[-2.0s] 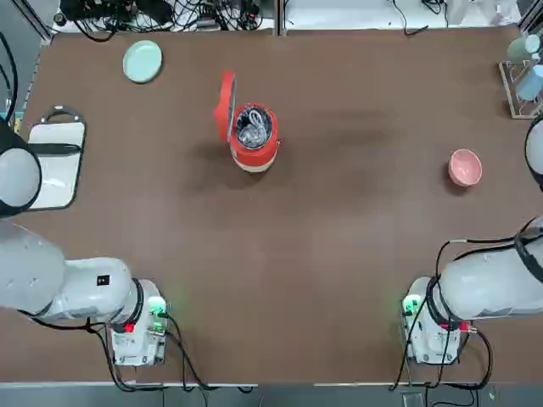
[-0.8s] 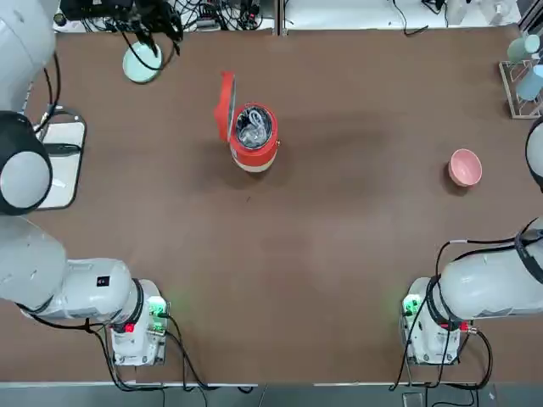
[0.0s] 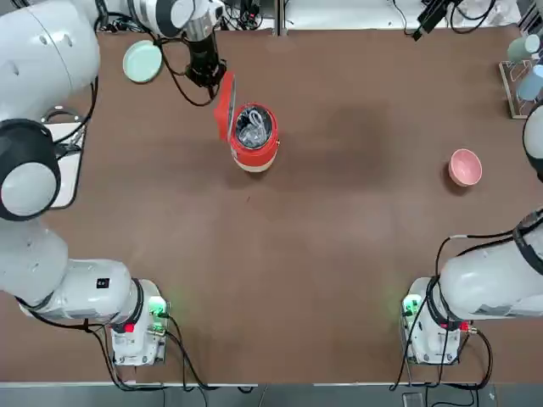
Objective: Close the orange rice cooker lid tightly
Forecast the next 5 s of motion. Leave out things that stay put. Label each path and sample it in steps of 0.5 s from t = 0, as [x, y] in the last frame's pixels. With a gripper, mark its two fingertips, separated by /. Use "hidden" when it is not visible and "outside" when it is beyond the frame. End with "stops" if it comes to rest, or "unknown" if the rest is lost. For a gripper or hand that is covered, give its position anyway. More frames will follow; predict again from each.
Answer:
left gripper: [211, 98]/[215, 95] [243, 105]/[246, 103] [254, 124]/[257, 121] [255, 127]/[258, 125] [233, 98]/[250, 91] [186, 60]/[208, 48] [139, 33]/[167, 24] [110, 22]/[141, 15] outside outside outside
right gripper: [414, 37]/[418, 37] [379, 49]/[382, 68] [342, 88]/[344, 109] [310, 117]/[311, 136] [299, 119]/[300, 139] [293, 124]/[292, 144] [288, 129]/[287, 148] [284, 131]/[283, 150] [282, 131]/[281, 150] stops

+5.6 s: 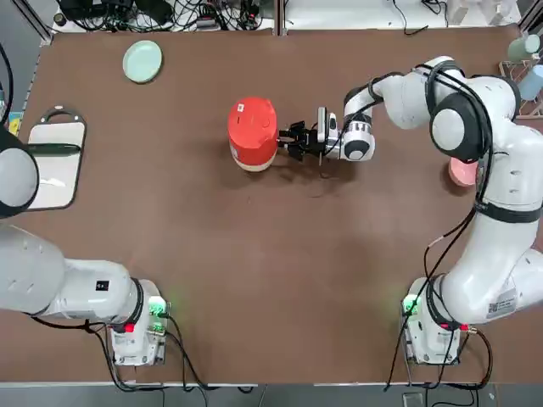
right gripper: [279, 133]/[278, 143] [278, 134]/[278, 142] [278, 134]/[278, 141] [280, 131]/[279, 143] [291, 111]/[288, 132] [306, 91]/[305, 118] [318, 81]/[319, 108] [328, 75]/[329, 98] [339, 64]/[340, 77] [349, 53]/[350, 57] [354, 47]/[368, 50]

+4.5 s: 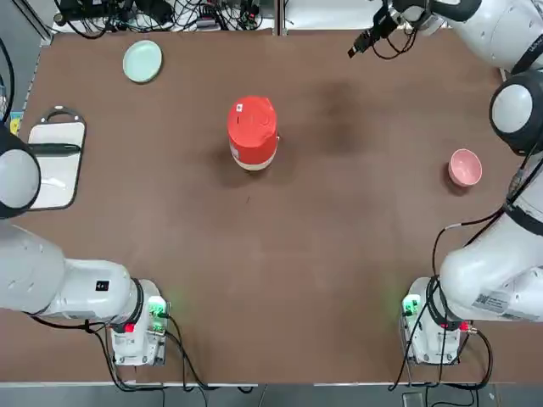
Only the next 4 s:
right gripper: [349, 53]/[350, 57] [354, 47]/[368, 50] [368, 46]/[386, 48] [384, 47]/[402, 47] [408, 36]/[429, 33] [435, 25]/[461, 17] [449, 26]/[477, 16] [448, 28]/[475, 19] [441, 27]/[467, 19]

